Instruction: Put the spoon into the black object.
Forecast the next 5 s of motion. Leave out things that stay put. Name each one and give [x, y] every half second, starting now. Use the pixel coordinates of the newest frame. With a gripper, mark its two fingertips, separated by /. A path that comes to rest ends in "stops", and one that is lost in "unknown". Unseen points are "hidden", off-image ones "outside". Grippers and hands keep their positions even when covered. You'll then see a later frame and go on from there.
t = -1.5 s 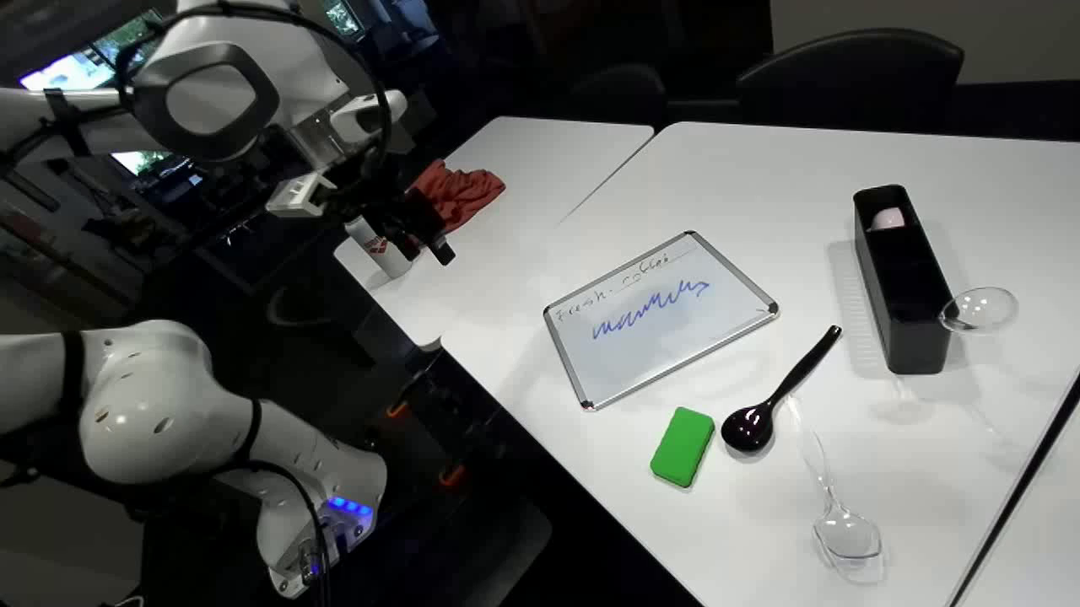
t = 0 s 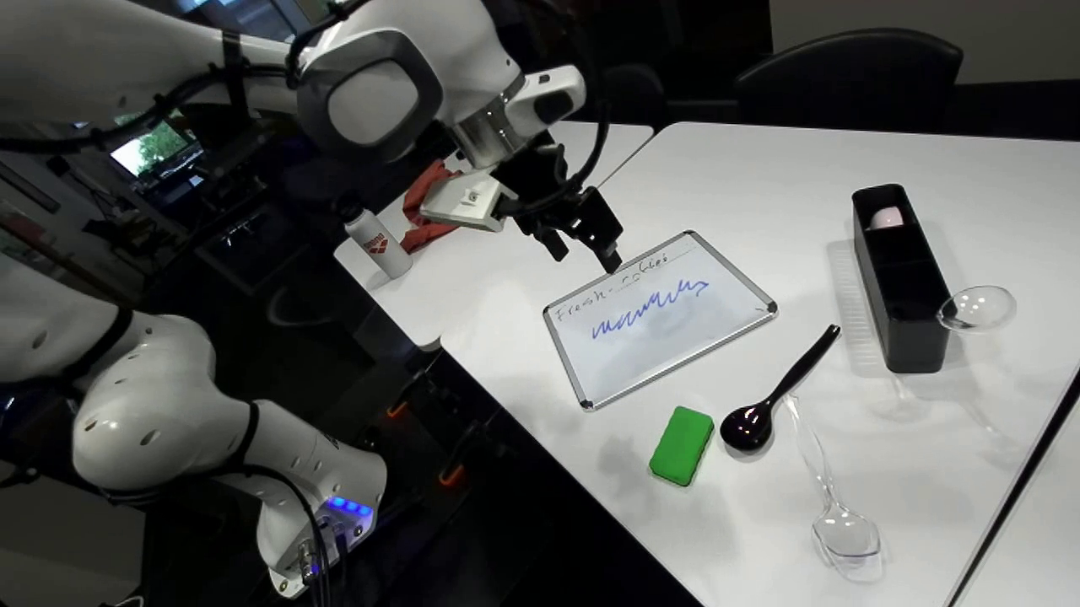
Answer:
black plastic spoon: [778, 391] [778, 391] [778, 391] [778, 391] [778, 391] [777, 387] [775, 379] [772, 371] [772, 331] [767, 271] [749, 230]
gripper: [615, 266]/[566, 257] [727, 366]/[667, 335] [753, 391]/[690, 356] [767, 393]/[706, 367] [789, 402]/[729, 377] [801, 399]/[747, 377] [788, 399]/[771, 391] [785, 391]/[775, 387] [777, 346]/[767, 344] [783, 256]/[771, 260] [772, 212]/[761, 221]

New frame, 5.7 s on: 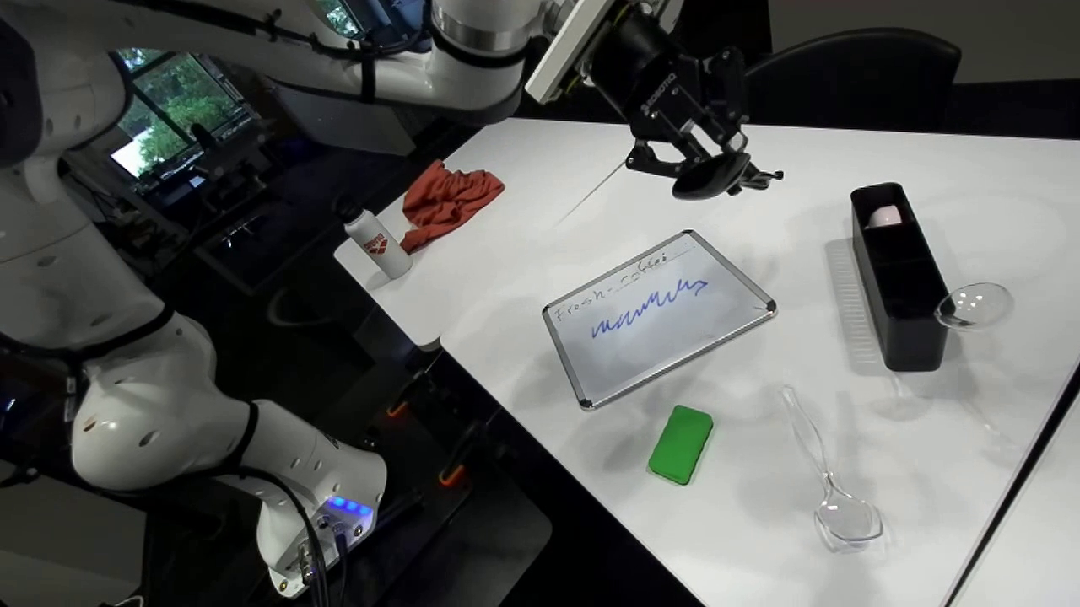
black plastic spoon: [726, 175] [780, 156] [832, 139] [871, 144] [910, 149] [941, 158] [937, 178] [929, 202] [940, 222] [950, 241] [950, 241]
gripper: [754, 177]/[741, 188] [823, 161]/[808, 174] [858, 145]/[845, 159] [916, 129]/[910, 140] [942, 140]/[939, 150] [941, 169]/[939, 178] [934, 191]/[932, 199] [926, 208]/[923, 219] [914, 178]/[905, 217] [919, 99]/[889, 159] outside/[833, 81]

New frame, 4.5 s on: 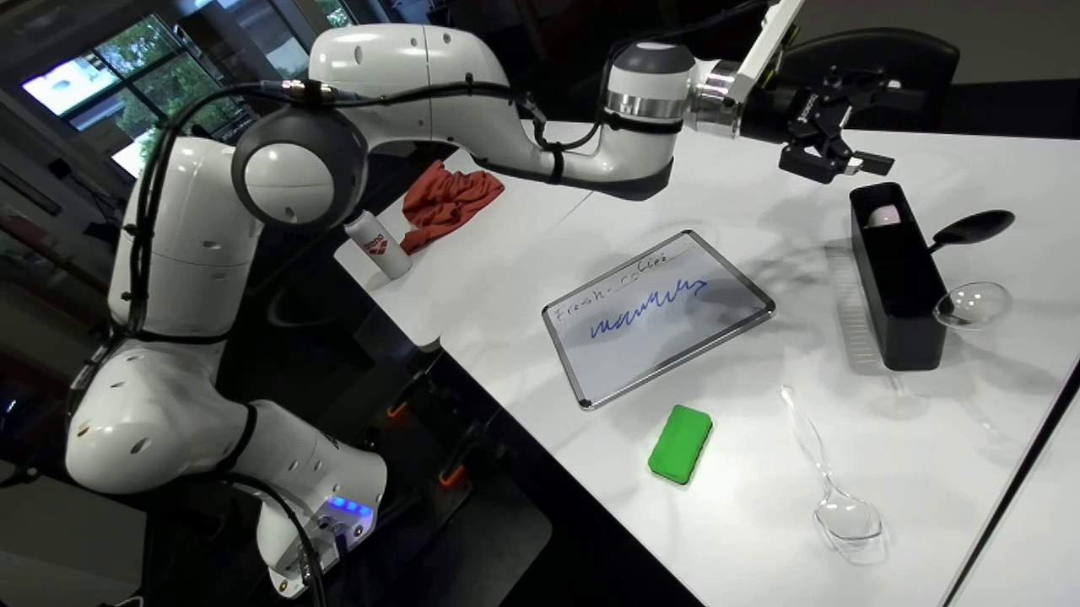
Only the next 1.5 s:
gripper: [919, 104]/[891, 164] [889, 6]/[836, 86] outside/[804, 34] outside/[779, 42]

